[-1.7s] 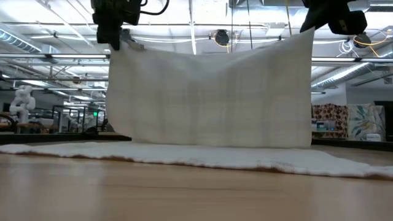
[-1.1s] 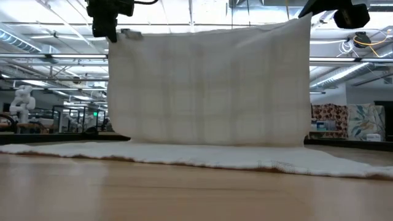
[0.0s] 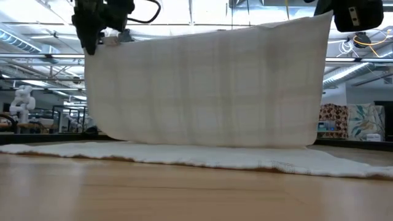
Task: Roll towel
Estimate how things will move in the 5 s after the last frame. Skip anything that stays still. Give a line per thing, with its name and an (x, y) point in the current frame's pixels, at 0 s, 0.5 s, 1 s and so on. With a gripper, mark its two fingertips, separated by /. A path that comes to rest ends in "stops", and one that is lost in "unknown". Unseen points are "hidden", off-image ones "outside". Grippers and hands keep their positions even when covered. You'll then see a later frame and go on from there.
cream plaid towel: (206, 107) (206, 111) (205, 116) (204, 121) (205, 129) (208, 138) (211, 148) (210, 152) (207, 152) stops
robot's left gripper: (91, 55)/(90, 54) (77, 66)/(77, 66) (65, 75)/(65, 74) (60, 85)/(60, 84) (55, 88)/(54, 87) (55, 90)/(50, 79) (72, 100)/(69, 96) (54, 123)/(53, 122) outside (38, 104)/(37, 101) (8, 137)/(6, 135)
robot's right gripper: (320, 19)/(320, 19) (332, 27)/(332, 27) (344, 47)/(344, 47) (348, 70)/(348, 71) (350, 58)/(350, 61) (371, 34)/(371, 53) (327, 34)/(329, 45) (319, 40)/(319, 43) (318, 40)/(319, 43) (317, 41)/(317, 44) (294, 59)/(296, 61)

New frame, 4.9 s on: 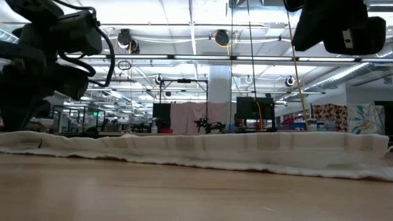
cream plaid towel: (206, 152) (205, 153) (203, 154) (203, 154) (203, 154) (203, 154) (203, 154) (203, 154) (206, 159) stops
robot's left gripper: (11, 136)/(10, 134) (29, 115)/(27, 112) outside (23, 111)/(21, 108) (28, 112)/(26, 109) (57, 96)/(56, 93) (102, 93)/(101, 91) (90, 95)/(88, 93) (63, 143)/(62, 143) (106, 135)/(107, 135) (92, 129)/(92, 128)
robot's right gripper: (296, 47)/(297, 50) (249, 105)/(250, 107) (240, 87)/(240, 87) (272, 114)/(272, 114) (296, 57)/(296, 57) (276, 63)/(276, 63) (230, 99)/(230, 99) (212, 137)/(212, 137) (214, 153)/(214, 153) (193, 134)/(193, 134) (233, 80)/(233, 80)

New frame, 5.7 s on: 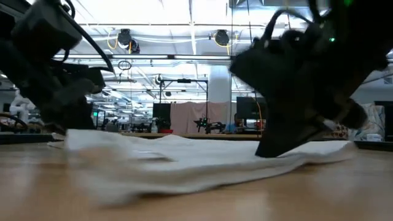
cream plaid towel: (187, 161) (190, 161) (192, 161) (197, 160) (196, 159) (190, 158) (194, 159) (200, 160) stops
robot's left gripper: (92, 156)/(94, 155) (121, 136)/(122, 136) (91, 107)/(88, 104) (92, 139)/(90, 138) (77, 166)/(75, 167) (74, 122)/(73, 120) (90, 151)/(90, 152) (106, 141)/(106, 141) (66, 70)/(61, 65) (38, 84)/outside outside
robot's right gripper: (272, 177)/(272, 177) (264, 160)/(264, 160) (339, 86)/(339, 86) (389, 172)/(389, 172) outside (306, 102)/(306, 102) (317, 166)/(317, 166) (341, 155)/(341, 155) outside outside outside/(373, 70)

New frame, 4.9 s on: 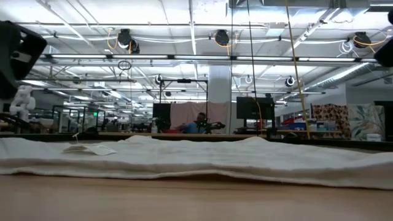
cream plaid towel: (200, 161) (200, 161) (200, 161) (200, 161) (200, 161) (200, 160) (200, 156) (197, 111) (195, 88) (194, 87) (192, 89)
robot's left gripper: (5, 90)/outside outside (2, 153)/outside (6, 164)/outside outside outside outside outside (52, 44)/(50, 43) outside outside
robot's right gripper: outside/(382, 61) (348, 70)/(329, 86) (353, 83)/(330, 96) outside outside outside outside outside (317, 23)/(317, 23) outside outside

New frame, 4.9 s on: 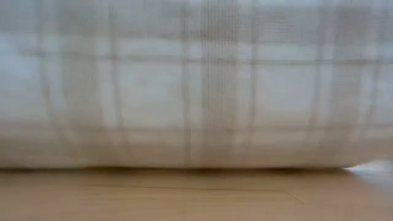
cream plaid towel: (194, 86) (182, 101) (170, 116) (158, 131) (158, 131) (161, 122) (161, 121) (163, 129) (166, 134) (164, 137) (163, 140)
robot's left gripper: outside (65, 69)/(64, 69) (84, 83)/(84, 84) (89, 86)/(88, 87) (86, 86)/(85, 86) (97, 67)/(96, 67) (101, 66)/(100, 67) (108, 83)/(108, 84) (107, 98)/(107, 99) (109, 101)/(109, 102) (107, 91)/(107, 100)
robot's right gripper: outside (277, 51)/(277, 51) (259, 69)/(259, 69) (251, 97)/(251, 97) (252, 101)/(252, 101) (245, 72)/(245, 72) (241, 80)/(241, 80) (239, 96)/(239, 96) (236, 108)/(236, 108) (232, 108)/(237, 101) (239, 107)/(245, 98)

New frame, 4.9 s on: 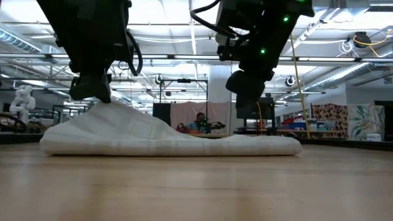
cream plaid towel: (163, 139) (166, 143) (167, 145) (167, 145) (168, 145) (174, 145) (185, 147) (187, 149) (207, 152) (226, 155) (226, 155)
robot's left gripper: (109, 96)/(109, 102) (98, 74)/(97, 91) (157, 69)/(161, 72) (163, 94)/(167, 96) (137, 127)/(140, 130) (120, 144)/(120, 146) (130, 134)/(129, 140) (123, 83)/(116, 76) (108, 151)/(106, 154) (135, 115)/(136, 118) (114, 138)/(111, 138)
robot's right gripper: (238, 108)/(244, 98) (241, 103)/(248, 94) (240, 88)/(245, 82) (216, 92)/(217, 91) (197, 122)/(198, 122) (209, 159)/(209, 159) (211, 141)/(211, 141) (254, 104)/(254, 104) (285, 158)/(285, 158) (268, 114)/(268, 114) (304, 144)/(304, 144)

